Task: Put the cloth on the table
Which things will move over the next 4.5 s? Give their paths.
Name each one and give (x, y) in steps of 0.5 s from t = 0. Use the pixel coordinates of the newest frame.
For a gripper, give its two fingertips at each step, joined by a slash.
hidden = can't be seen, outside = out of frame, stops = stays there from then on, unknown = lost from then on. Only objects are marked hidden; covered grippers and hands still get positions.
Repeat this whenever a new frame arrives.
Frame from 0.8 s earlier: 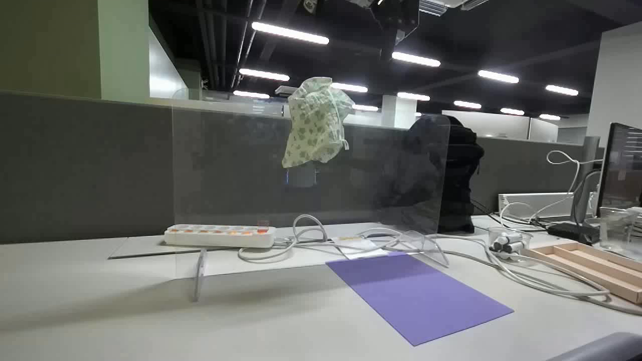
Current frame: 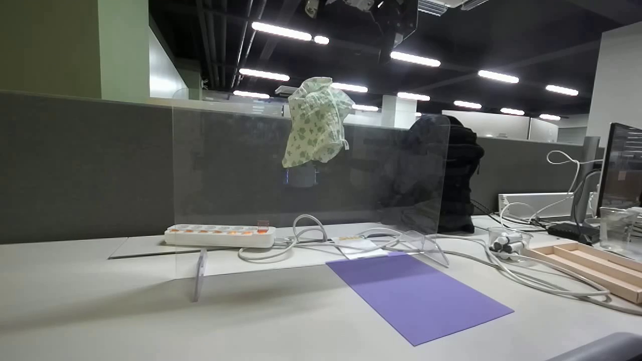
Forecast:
green patterned cloth: (317, 122) (317, 122) (317, 122) (317, 122) (316, 123) (315, 124) (314, 124) (318, 142) (321, 189) (319, 316)
black robot gripper: (311, 17)/(385, 58) (354, 51)/(409, 67) (366, 70)/(412, 80) (363, 82)/(405, 90) (353, 91)/(386, 97) (341, 100)/(364, 104) (329, 109)/(342, 110) (329, 124)/(337, 125) (331, 146)/(338, 147) (336, 166)/(355, 169)

